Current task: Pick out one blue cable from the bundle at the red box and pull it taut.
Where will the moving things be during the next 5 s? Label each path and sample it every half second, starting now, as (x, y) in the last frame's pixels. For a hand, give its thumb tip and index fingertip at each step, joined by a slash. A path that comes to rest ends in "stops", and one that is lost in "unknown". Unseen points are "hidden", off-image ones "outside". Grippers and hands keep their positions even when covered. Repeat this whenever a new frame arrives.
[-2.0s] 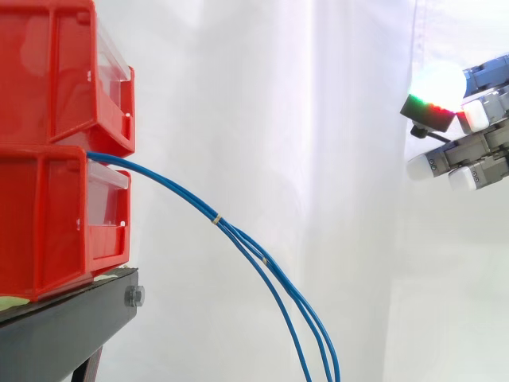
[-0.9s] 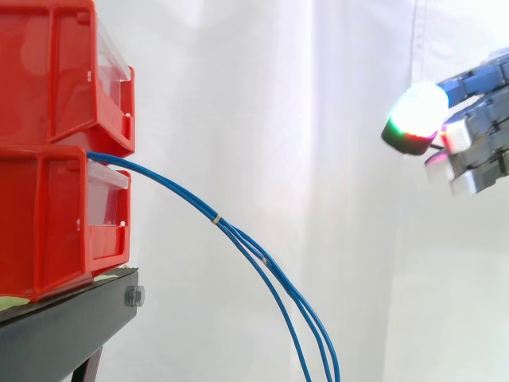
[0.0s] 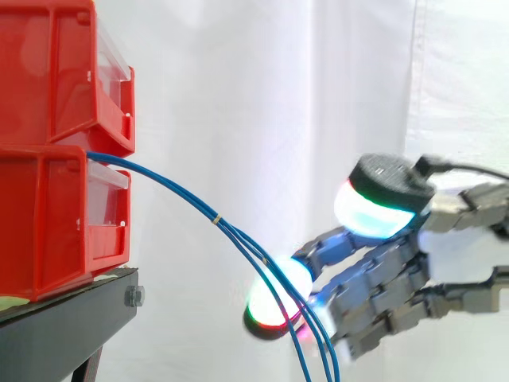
blue cable bundle: (247, 244) (247, 244) (247, 244) (258, 239) (271, 233) (276, 228) (274, 234) (280, 232) (293, 216) stops
five-fingered robot hand: (350, 208)/(269, 301) (296, 189)/(209, 283) (281, 196)/(181, 304) (270, 188)/(181, 284) (260, 175)/(189, 254) (253, 185)/(196, 232) (255, 202)/(201, 239) (258, 201)/(215, 237) (258, 185)/(228, 215) (255, 170)/(231, 217) (255, 165)/(235, 216)

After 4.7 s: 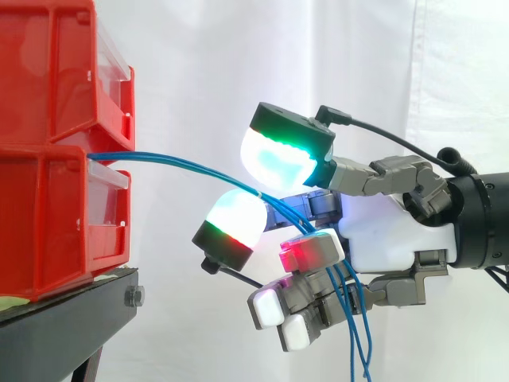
blue cable bundle: (293, 216) (295, 214) (298, 212) (304, 209) (308, 206) (302, 205) (308, 204) (313, 203) stops
five-fingered robot hand: (254, 163)/(232, 218) (256, 166)/(236, 215) (258, 170)/(240, 211) (262, 168)/(243, 207) (265, 163)/(243, 203) (254, 158)/(237, 203) (258, 155)/(241, 201) (258, 150)/(243, 199) (259, 142)/(243, 200) (267, 144)/(246, 202) (266, 159)/(251, 201)

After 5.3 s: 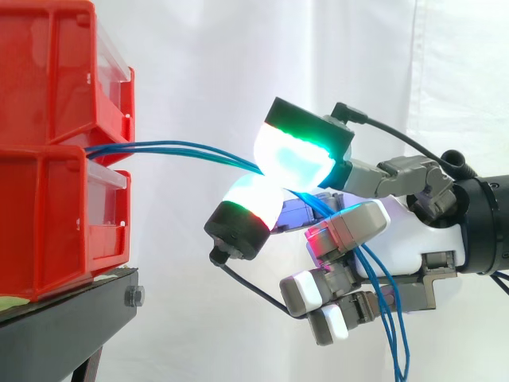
five-fingered robot hand: (265, 159)/(251, 201) (263, 155)/(253, 200) (268, 159)/(253, 199) (268, 155)/(249, 197) (261, 146)/(249, 197) (265, 151)/(250, 198) (269, 156)/(250, 199) (270, 158)/(250, 199) (268, 158)/(251, 198) (266, 157)/(252, 197) (264, 152)/(250, 196)

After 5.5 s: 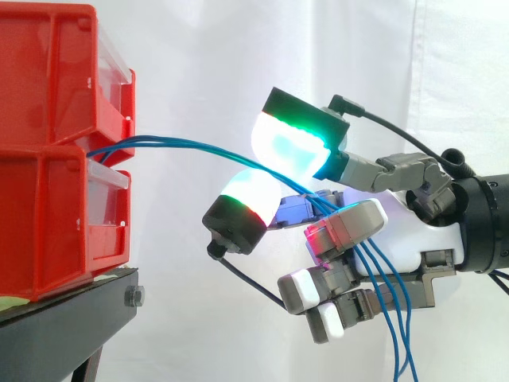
blue cable bundle: (317, 201) (313, 202) (308, 206) (296, 214) (293, 212) (294, 213) (297, 212) (299, 211) (300, 210) (293, 208) (293, 208)
five-fingered robot hand: (262, 148)/(248, 195) (273, 165)/(251, 193) (279, 170)/(245, 191) (274, 167)/(233, 197) (258, 159)/(231, 202) (256, 157)/(231, 202) (260, 147)/(233, 201) (264, 136)/(234, 200) (270, 158)/(239, 200) (268, 166)/(241, 199) (266, 163)/(241, 199)

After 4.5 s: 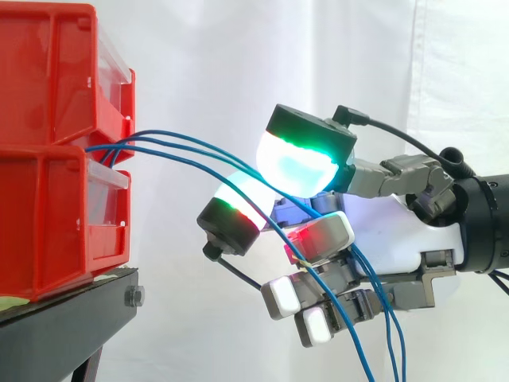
five-fingered robot hand: (268, 166)/(241, 199) (266, 163)/(241, 199) (263, 163)/(239, 198) (260, 161)/(238, 197) stops

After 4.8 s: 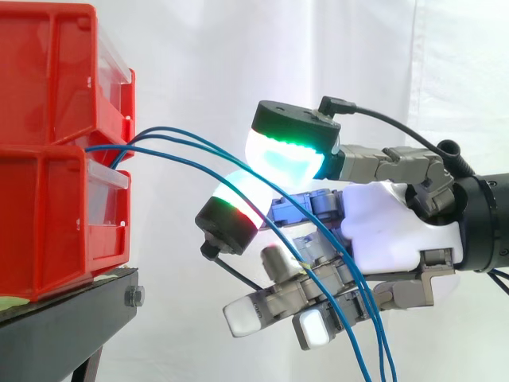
blue cable bundle: (285, 208) (285, 208) (283, 210) (287, 211) (298, 206) (302, 203) (301, 203) (299, 201) (298, 200) stops
five-fingered robot hand: (258, 162)/(239, 197) (257, 162)/(239, 197) (262, 164)/(241, 197) (266, 166)/(243, 197) (262, 163)/(242, 196) (259, 163)/(242, 198) (258, 163)/(243, 199) (254, 163)/(244, 201) (247, 164)/(247, 203) (246, 151)/(247, 203) (248, 140)/(241, 207)

